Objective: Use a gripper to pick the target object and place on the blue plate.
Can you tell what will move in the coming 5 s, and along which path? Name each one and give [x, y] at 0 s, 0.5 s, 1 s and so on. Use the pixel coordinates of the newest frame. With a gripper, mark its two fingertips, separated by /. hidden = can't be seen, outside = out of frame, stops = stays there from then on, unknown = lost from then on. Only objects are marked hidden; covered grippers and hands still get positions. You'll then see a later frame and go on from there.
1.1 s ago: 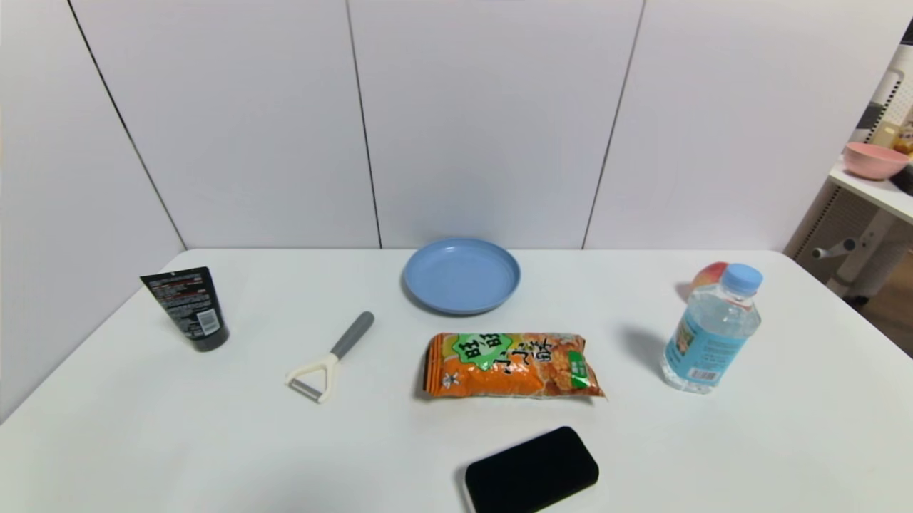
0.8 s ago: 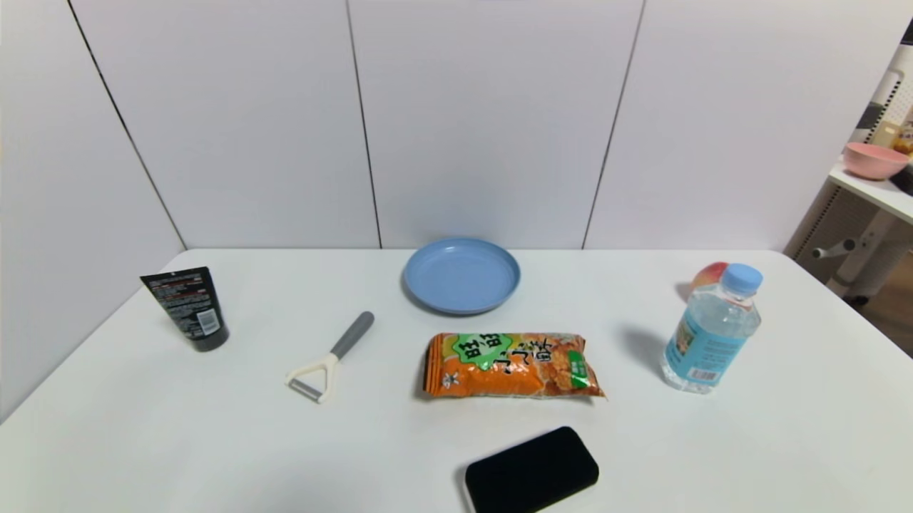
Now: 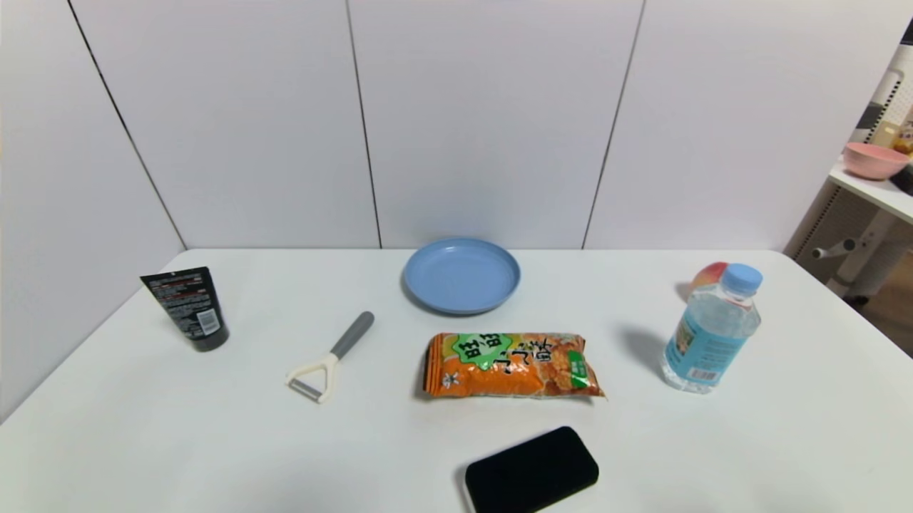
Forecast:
black and white board eraser: [532, 475] [532, 475] [532, 475] [532, 475] [532, 475] [532, 475] [532, 475] [532, 475] [530, 473] [508, 418] [478, 333]
robot's right gripper: outside outside [762, 55]/outside [635, 401]/[586, 258] [595, 503]/[529, 374] outside/[515, 408] outside/[510, 422] outside/[510, 431] [544, 500]/[514, 441] [536, 478]/[510, 425] [471, 335]/[464, 292]

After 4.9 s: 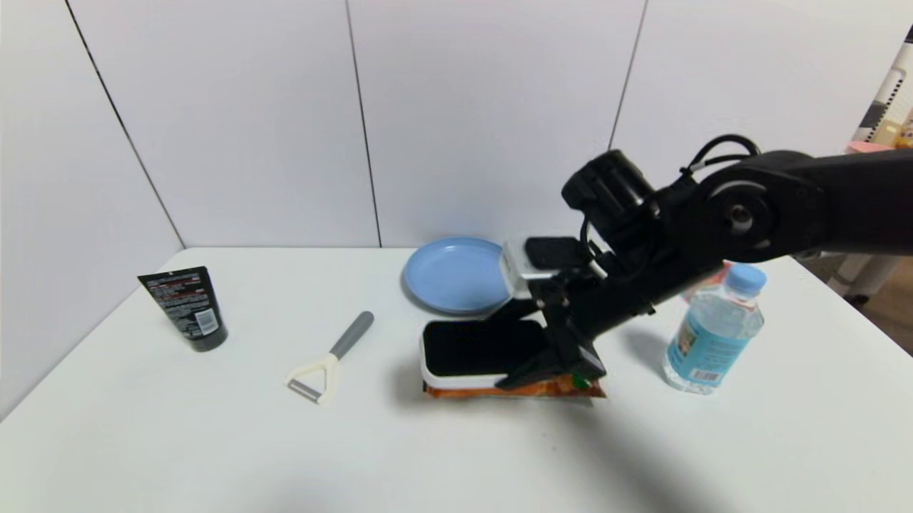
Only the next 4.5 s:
black and white board eraser: [485, 353] [460, 276] [462, 275] [468, 270] stops
robot's right gripper: [490, 375]/[478, 329] [452, 274]/[455, 240] [467, 289]/[474, 261] [467, 290]/[477, 249] [459, 247]/[478, 199] [532, 106]/[585, 60] [814, 306]/[895, 257] outside outside outside

